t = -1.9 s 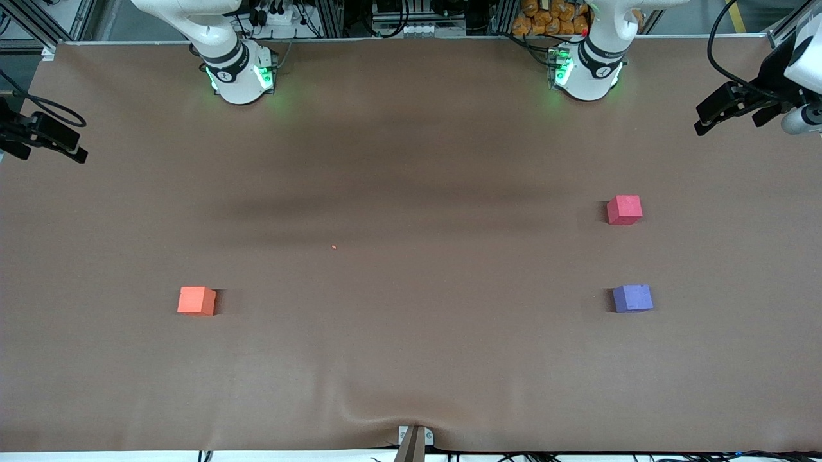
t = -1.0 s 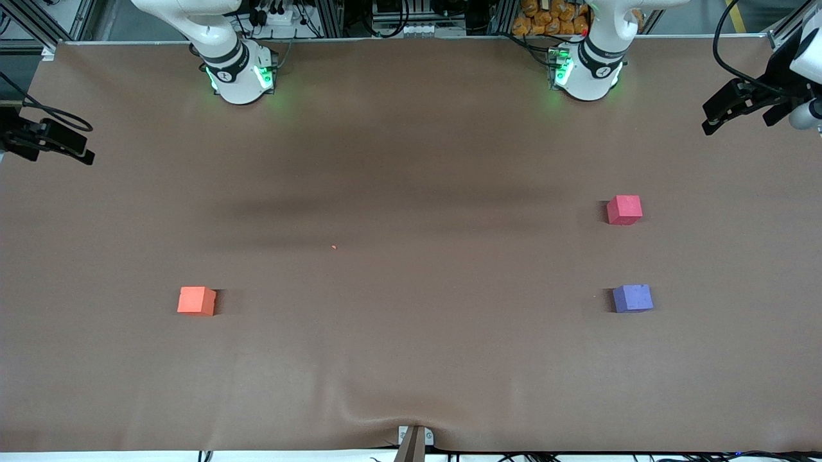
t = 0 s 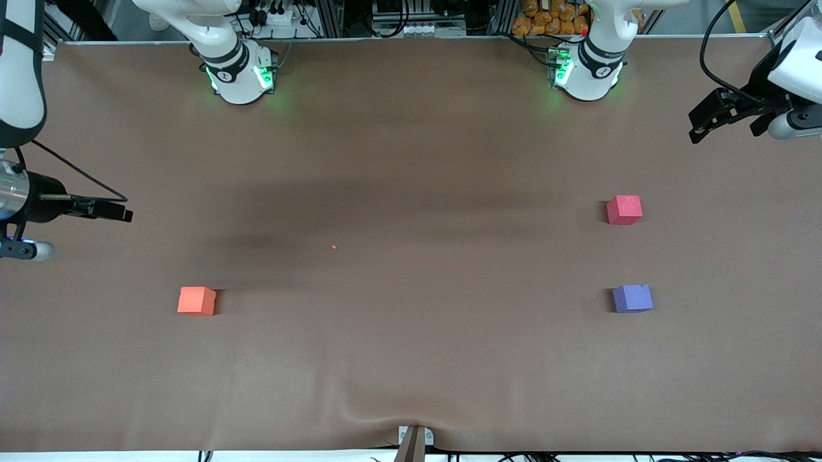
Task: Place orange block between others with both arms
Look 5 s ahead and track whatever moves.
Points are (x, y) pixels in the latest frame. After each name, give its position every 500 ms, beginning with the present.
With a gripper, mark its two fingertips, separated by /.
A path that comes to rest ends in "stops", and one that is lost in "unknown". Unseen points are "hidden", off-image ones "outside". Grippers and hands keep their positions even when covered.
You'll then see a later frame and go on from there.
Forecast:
orange block: (197, 302) (197, 302) (197, 302) (197, 302) (197, 302) (197, 302) (197, 301) (199, 301) (201, 300) (233, 294) (277, 282)
robot's right gripper: (89, 210)/(129, 215) (83, 232)/(122, 237) (133, 260)/(170, 263) (164, 275)/(201, 277) (159, 288)/(197, 289) (169, 295)/(205, 296) (175, 301)/(211, 302) (172, 304)/(208, 303) (188, 309)/(209, 308) (199, 308)/(219, 309) (296, 275)/(317, 277)

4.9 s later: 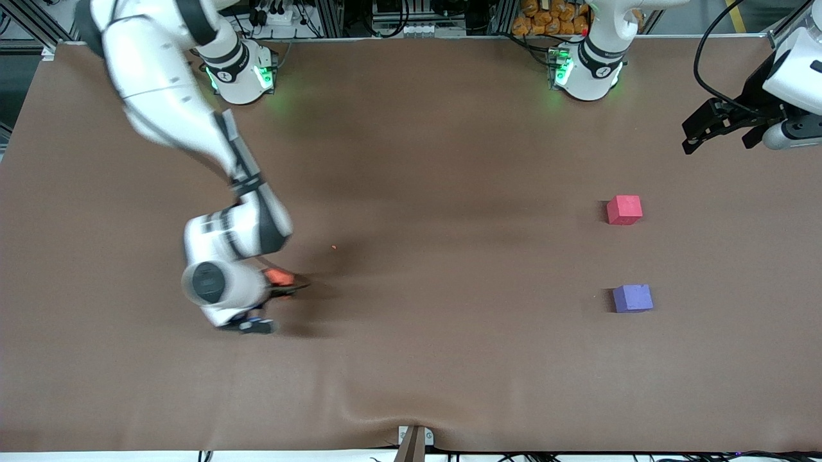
orange block: (277, 282) hidden hidden hidden (392, 239) (392, 239) (392, 239) (392, 239) (392, 239) (392, 239) hidden
robot's left gripper: (687, 150)/(742, 144) (687, 150)/(741, 144) (683, 150)/(738, 144) (667, 149)/(722, 145) (644, 156)/(698, 154) (599, 171)/(651, 174) (488, 187)/(533, 186) (410, 219)/(450, 216) (382, 225)/(418, 224) (378, 235)/(412, 234) (377, 237)/(409, 237)
robot's right gripper: (268, 288)/(288, 290) (360, 240)/(381, 242) (381, 236)/(401, 238) (379, 246)/(404, 248) (354, 253)/(389, 257) (244, 274)/(283, 274) (168, 276)/(205, 272) (129, 240)/(169, 233) (75, 203)/(123, 195) (39, 193)/(93, 187) (34, 175)/(88, 169)

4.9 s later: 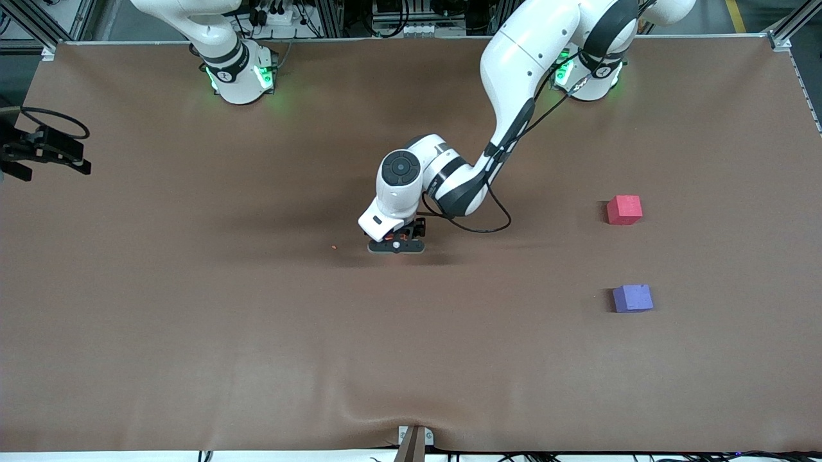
orange block: hidden (396, 248) (471, 249) (550, 245) (586, 249) (622, 253) stops
robot's left gripper: (377, 237)/(409, 237) (383, 242)/(403, 243) (448, 249)/(470, 247) (539, 243)/(561, 242) (588, 250)/(609, 249) (616, 251)/(636, 252) (620, 249)/(639, 249) (621, 253)/(639, 252) (618, 253)/(639, 253) (619, 255)/(654, 254) (662, 217)/(708, 216)
robot's right gripper: (33, 176)/(87, 170) (38, 175)/(92, 169) (39, 172)/(91, 171) (22, 173)/(74, 175) (21, 177)/(74, 179) (18, 183)/(71, 185) (29, 169)/(80, 171) stops

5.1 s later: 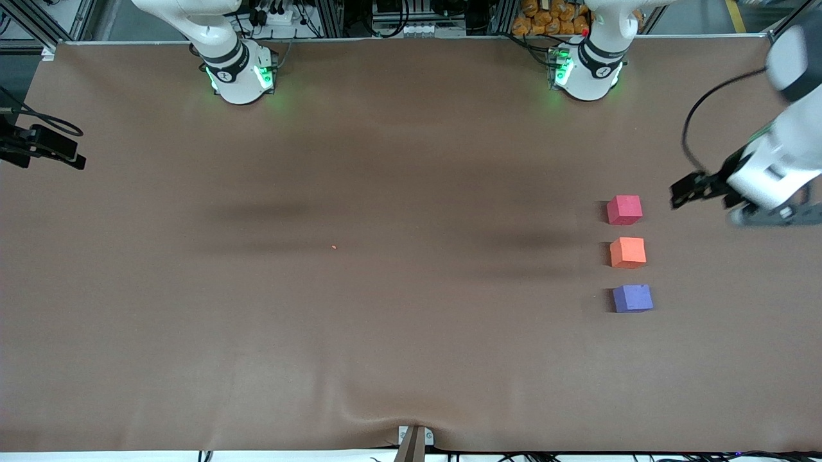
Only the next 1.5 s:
robot's left gripper: (675, 205)/(723, 204) (711, 175)/(767, 175) (722, 140)/(780, 140) (725, 140)/(783, 140)

